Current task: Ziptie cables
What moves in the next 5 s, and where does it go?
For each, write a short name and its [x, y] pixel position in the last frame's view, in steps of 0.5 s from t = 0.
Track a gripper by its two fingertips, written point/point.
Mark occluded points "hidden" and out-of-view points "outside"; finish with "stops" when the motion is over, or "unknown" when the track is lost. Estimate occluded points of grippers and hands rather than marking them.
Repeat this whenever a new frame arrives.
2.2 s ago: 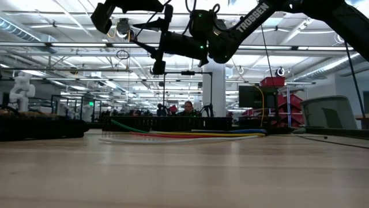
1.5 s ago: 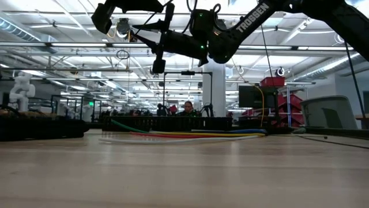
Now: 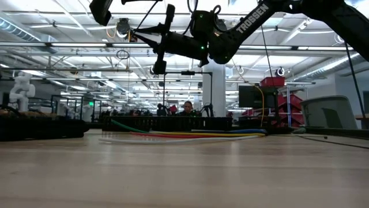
black zip tie: [152, 8] [149, 9] [146, 10] [144, 7] [141, 5] [141, 8] stops
robot's right gripper: [135, 30]/[134, 33] [135, 28]/[134, 31] [138, 32]/[138, 35] [143, 37]/[142, 44] [137, 35]/[136, 43] [137, 28]/[135, 36] [134, 27]/[133, 35] [134, 27]/[133, 34] [134, 28]/[133, 34] [134, 30]/[133, 32] [134, 30]/[134, 30]

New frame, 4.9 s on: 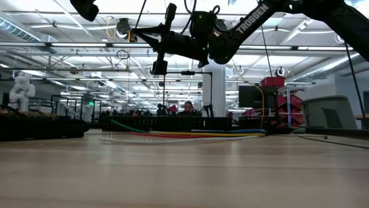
black zip tie: [142, 9] [143, 7] [149, 8] [153, 17] [157, 26] [157, 27] [153, 22] [148, 21] [143, 30] [139, 40] [136, 29]
robot's left gripper: outside outside outside outside [129, 7]/[127, 8] [126, 28]/[125, 29] [137, 32]/[135, 35] [136, 11]/[134, 15] [136, 29]/[134, 33] [138, 12]/[135, 16] [136, 8]/[134, 13]
robot's right gripper: [134, 30]/[134, 30] [134, 29]/[134, 29] [134, 29]/[134, 29] [135, 31]/[135, 31] [156, 12]/[156, 12] outside outside [144, 23]/[144, 23] [139, 23]/[139, 23] [139, 29]/[139, 29] [140, 29]/[140, 29]

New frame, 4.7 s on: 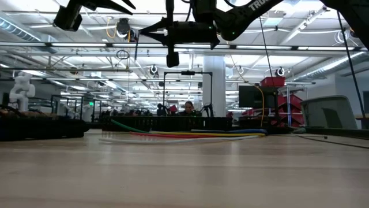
black zip tie: [137, 44] [135, 18] [133, 10] [133, 8] [133, 7] [137, 5] [140, 3] [141, 2] [138, 1] [132, 7] [130, 15]
robot's left gripper: [136, 9]/[133, 13] [136, 9]/[134, 13] [137, 9]/[134, 14] [137, 7]/[135, 12] [139, 11]/[137, 15] [138, 10]/[136, 13] outside outside outside outside outside
robot's right gripper: [140, 32]/[140, 32] [139, 27]/[139, 27] [137, 20]/[137, 20] [137, 20]/[137, 20] [137, 20]/[137, 20] [138, 20]/[138, 20] [138, 20]/[138, 20] [136, 15]/[136, 15] [136, 9]/[136, 9] [140, 14]/[140, 14] [137, 10]/[137, 10]

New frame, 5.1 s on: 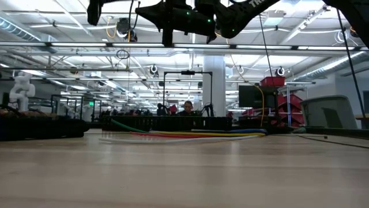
black zip tie: [130, 16] [131, 16] [134, 15] [135, 13] [135, 11] [135, 7] stops
robot's right gripper: [137, 11]/[137, 11] [141, 17]/[141, 17] [141, 19]/[141, 19] [139, 22]/[139, 22] [140, 17]/[140, 17] [138, 12]/[138, 12] [138, 9]/[138, 9] stops

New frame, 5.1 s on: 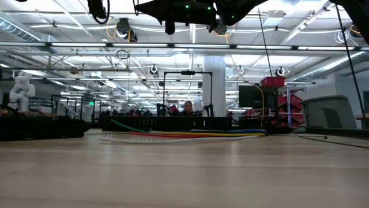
robot's right gripper: [137, 8]/[137, 8] [137, 7]/[137, 7] [137, 6]/[137, 6] [136, 4]/[136, 4] [134, 2]/[134, 2] outside [135, 1]/[135, 1] [133, 1]/[133, 1] outside stops

